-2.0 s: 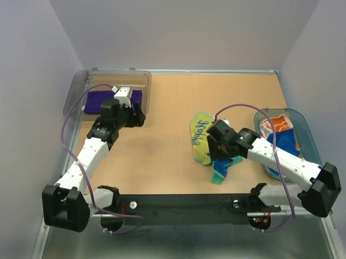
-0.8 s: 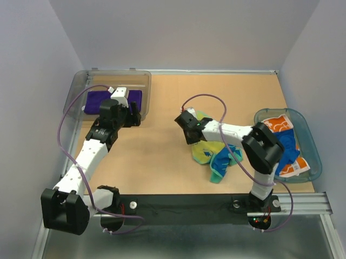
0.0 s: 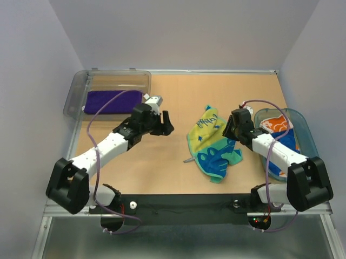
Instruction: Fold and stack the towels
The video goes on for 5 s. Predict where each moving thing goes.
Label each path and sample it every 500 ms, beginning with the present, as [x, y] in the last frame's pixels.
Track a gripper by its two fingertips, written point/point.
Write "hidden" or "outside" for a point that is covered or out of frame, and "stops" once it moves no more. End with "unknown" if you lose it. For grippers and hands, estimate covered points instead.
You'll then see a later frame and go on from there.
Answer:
yellow, blue and teal Happy towel: [212, 146] [212, 146] [212, 146] [205, 141] [204, 150] stops
robot's left gripper: [162, 126]/[173, 128] [184, 128]/[193, 128] [191, 134]/[194, 134] [185, 114]/[185, 114] [206, 153]/[213, 158] [186, 138]/[195, 138] [180, 134]/[189, 133] [187, 128]/[192, 127] [193, 128]/[193, 128] [196, 115]/[196, 115] [201, 107]/[201, 107]
robot's right gripper: [222, 132]/[227, 134] [217, 125]/[224, 126] [216, 128]/[222, 129] [220, 133]/[226, 135] [235, 126]/[241, 129] [224, 130]/[231, 132] [219, 132]/[225, 132] [216, 129]/[223, 129] [216, 126]/[223, 126] [209, 110]/[220, 106] [217, 109]/[222, 102]

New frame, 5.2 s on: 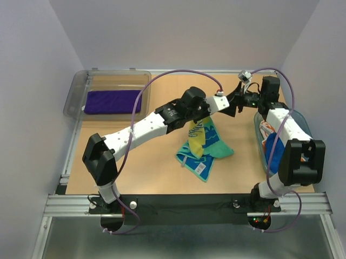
robot's left gripper: [204, 110]/[204, 110] [211, 110]/[211, 110] [211, 109]/[211, 109] [188, 115]/[198, 122] [198, 140]/[207, 143] [203, 140]/[212, 141] [210, 131]/[210, 131] [189, 103]/[189, 103] [189, 158]/[189, 158] [181, 153]/[189, 154] [190, 134]/[198, 135]
robot's right gripper: [217, 109]/[220, 101] [211, 110]/[211, 103] [211, 107]/[211, 107] [223, 96]/[223, 96] [229, 126]/[229, 126] [232, 133]/[232, 133] [231, 133]/[231, 133] [232, 109]/[232, 109] [227, 137]/[227, 137] [229, 141]/[229, 141] [229, 142]/[229, 142]

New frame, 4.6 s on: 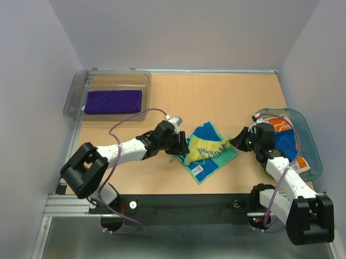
yellow, blue and teal Happy towel: [207, 152] [206, 152] [207, 154] [207, 154] [207, 154] [207, 154] [204, 152] [198, 140] [196, 141] [196, 143] [197, 144]
robot's left gripper: [181, 151]/[189, 151] [190, 135]/[198, 136] [192, 140]/[198, 142] [192, 139]/[199, 140] [192, 139]/[199, 141] [194, 142]/[197, 143] [191, 138]/[191, 138] [187, 124]/[187, 124] [191, 140]/[196, 141] [195, 141]/[201, 142] [198, 140]/[203, 142]
robot's right gripper: [229, 141]/[229, 141] [229, 142]/[229, 142] [229, 142]/[229, 142] [228, 142]/[228, 142] [228, 142]/[228, 142] [228, 142]/[228, 142] [229, 138]/[229, 138] [231, 121]/[231, 121] [228, 130]/[228, 130] stops

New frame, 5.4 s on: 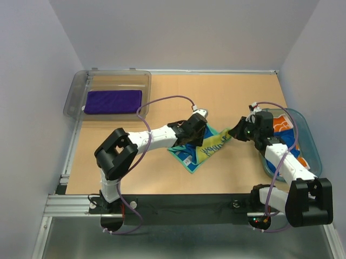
yellow, blue and teal Happy towel: [197, 144] [197, 143] [197, 122] [194, 104] [200, 122] [201, 126] [197, 122] [195, 122] [196, 128] [196, 131] [197, 132]
robot's left gripper: [197, 141]/[202, 142] [197, 142]/[197, 142] [181, 80]/[181, 80] [168, 76]/[168, 76] [160, 85]/[160, 85] [175, 78]/[175, 78] [174, 70]/[174, 70] [172, 92]/[172, 92] [173, 109]/[173, 109] [175, 117]/[175, 117] [175, 120]/[175, 120]
robot's right gripper: [228, 132]/[228, 132] [228, 132]/[228, 132] [232, 89]/[232, 89] [242, 70]/[242, 70] [249, 79]/[249, 79] [232, 73]/[232, 73] [221, 81]/[221, 81] [219, 93]/[219, 93] [222, 102]/[222, 102] [223, 107]/[223, 107] [223, 114]/[223, 114]

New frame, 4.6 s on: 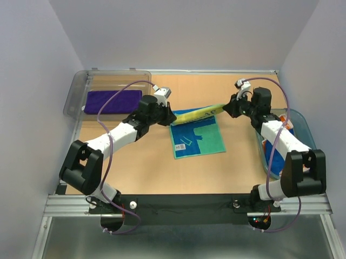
robot's left gripper: [175, 117]/[175, 117] [175, 122]/[175, 122] [174, 127]/[174, 127] [174, 128]/[174, 128] [174, 135]/[174, 135] [175, 140]/[175, 140] [176, 140]/[176, 140] [175, 140]/[175, 140] [173, 149]/[175, 149] [167, 146]/[178, 147] [170, 148]/[179, 148]
robot's right gripper: [224, 106]/[224, 106] [223, 116]/[223, 116] [222, 123]/[222, 123] [222, 122]/[222, 122] [222, 128]/[222, 128] [222, 131]/[222, 131] [222, 130]/[222, 130] [223, 131]/[223, 131] [223, 135]/[224, 135] [217, 127]/[222, 127] [210, 137]/[214, 136]

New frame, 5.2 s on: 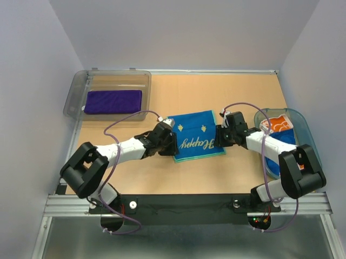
robot's left gripper: [173, 153]/[179, 153] [177, 158]/[178, 158] [172, 157]/[176, 157] [173, 119]/[183, 118] [185, 115]/[192, 113] [178, 123]/[183, 121] [168, 129]/[173, 127] [159, 110]/[175, 110] [152, 113]/[167, 119] [159, 113]/[172, 120] [173, 108]/[183, 115]
robot's right gripper: [213, 145]/[216, 144] [215, 150]/[218, 151] [215, 158]/[218, 158] [209, 115]/[212, 116] [208, 109]/[210, 111] [214, 118]/[216, 120] [219, 120]/[221, 122] [218, 109]/[226, 109] [219, 121]/[223, 119] [219, 123]/[223, 121] [221, 124]/[221, 124]

